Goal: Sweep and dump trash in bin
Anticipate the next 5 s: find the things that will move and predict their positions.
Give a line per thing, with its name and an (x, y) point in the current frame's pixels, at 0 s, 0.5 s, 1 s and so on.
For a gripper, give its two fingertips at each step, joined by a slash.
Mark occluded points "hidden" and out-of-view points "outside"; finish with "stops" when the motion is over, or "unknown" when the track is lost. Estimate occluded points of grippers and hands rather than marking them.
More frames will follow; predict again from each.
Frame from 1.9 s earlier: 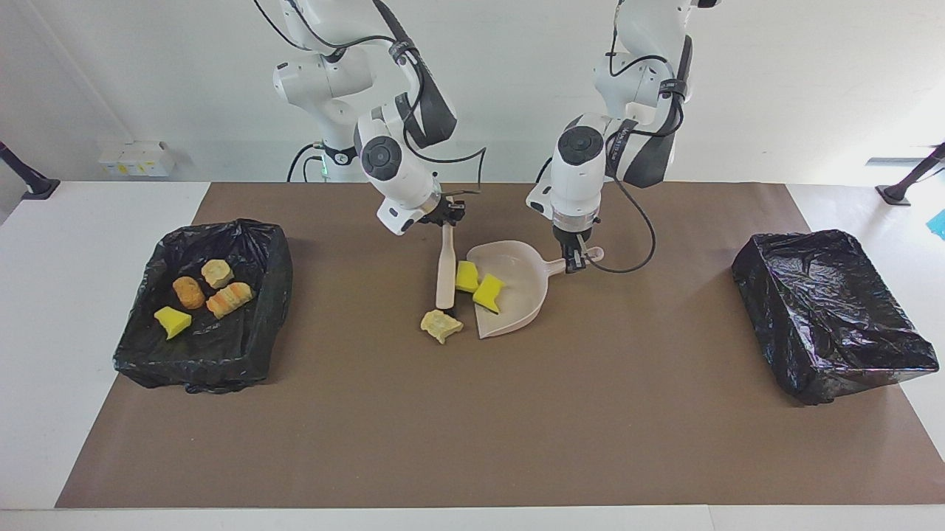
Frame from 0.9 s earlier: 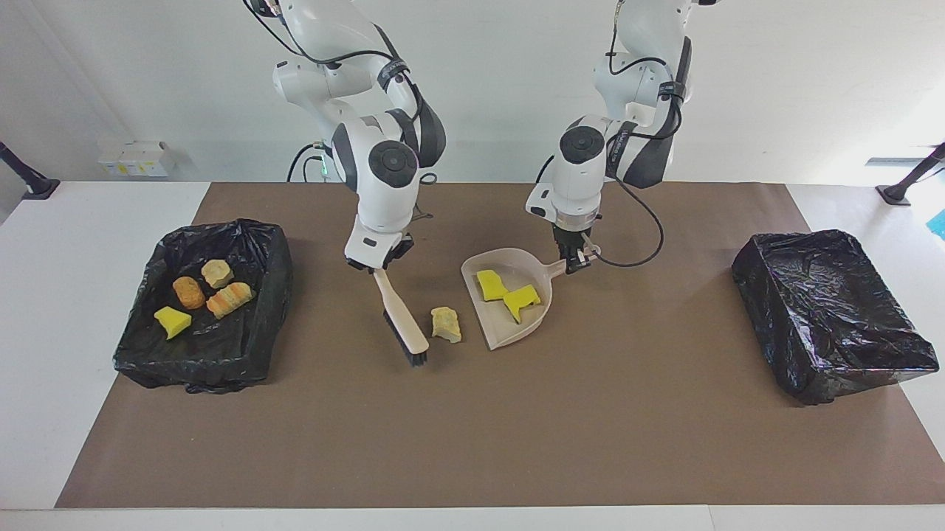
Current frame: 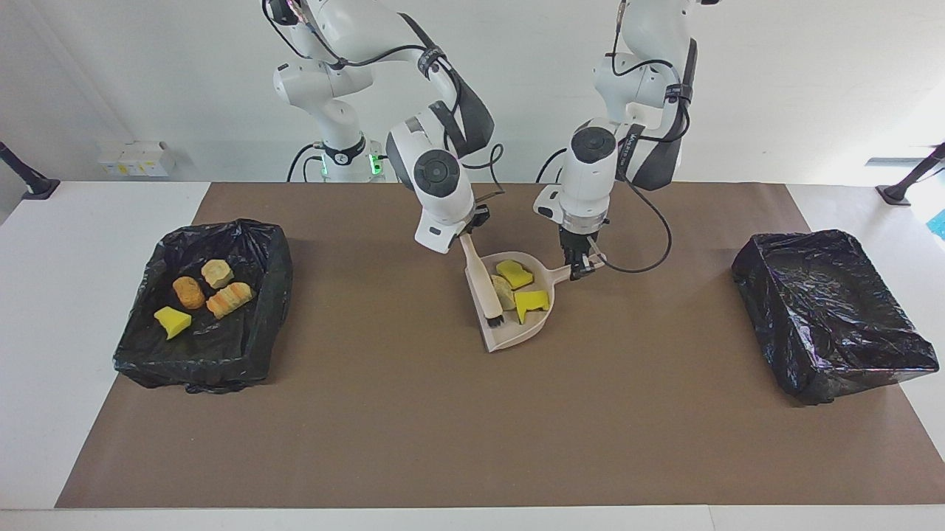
beige hand brush: (481, 277) (445, 256) (470, 231) (490, 233) (498, 240) stops
beige dustpan: (518, 296) (536, 302) (586, 298) (670, 287) (756, 262) (818, 249) (856, 263) (895, 268) (929, 253) (901, 255) (838, 274)
yellow sponge piece with green backing: (514, 273) (533, 277) (580, 269) (661, 259) (743, 235) (801, 223) (834, 240) (861, 251) (861, 271) hidden hidden
jagged yellow sponge piece: (532, 304) (550, 310) (602, 306) (689, 297) (774, 272) (837, 258) (869, 274) (879, 292) (877, 305) stops
piece of bread: (501, 292) (515, 298) (564, 292) (649, 281) (734, 256) (795, 245) (820, 261) (816, 281) (793, 295) stops
robot's left gripper: (568, 269)/(573, 280) (590, 277)/(595, 288) (646, 270)/(653, 282) (737, 260)/(746, 273) (819, 238)/(828, 249) (882, 214)/(894, 224) (944, 229)/outside outside outside outside (921, 216)/(932, 230)
robot's right gripper: (457, 235)/(468, 231) (439, 207)/(450, 206) (460, 185)/(471, 184) (483, 191)/(493, 190) (492, 200)/(502, 200) (488, 209)/(501, 209) (473, 226)/(509, 224) (421, 263)/(462, 263) (394, 276)/(438, 272) (350, 275)/(397, 271) (275, 224)/(328, 220)

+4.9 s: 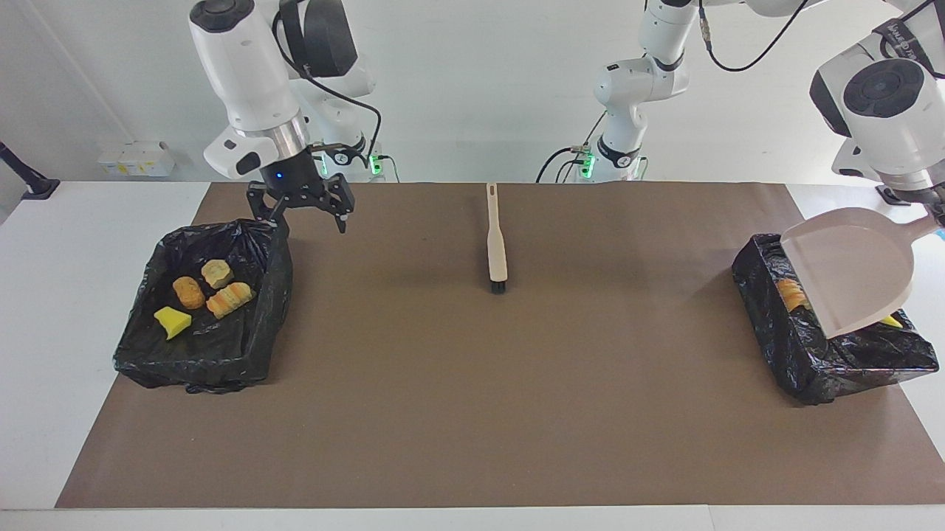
beige dustpan: (855, 267) (785, 298) (715, 330) (639, 352) (558, 357) (511, 371) (512, 382) stops
robot's left gripper: outside (852, 238)/(866, 249) (761, 262)/(776, 269) (647, 287)/(662, 291) (550, 289)/(564, 291) (495, 314)/(509, 314) (509, 310)/(547, 308) (576, 316)/(621, 311) (671, 292)/(720, 295) (707, 256)/(758, 264) (704, 235)/(756, 244)
robot's right gripper: (293, 237)/(345, 233) (238, 191)/(294, 192) (204, 165)/(259, 167) stops

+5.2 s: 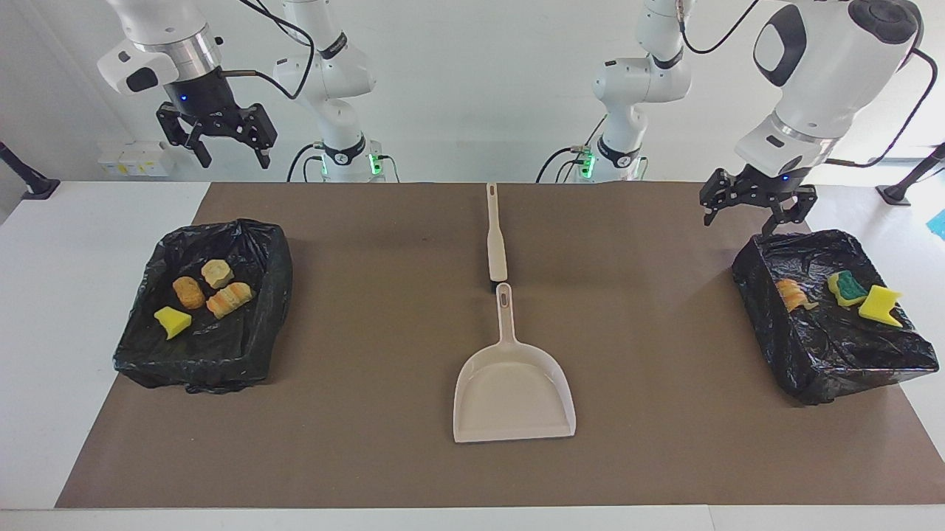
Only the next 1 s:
robot's left gripper: (710, 223)/(764, 233) (715, 215)/(770, 223) (716, 204)/(771, 211)

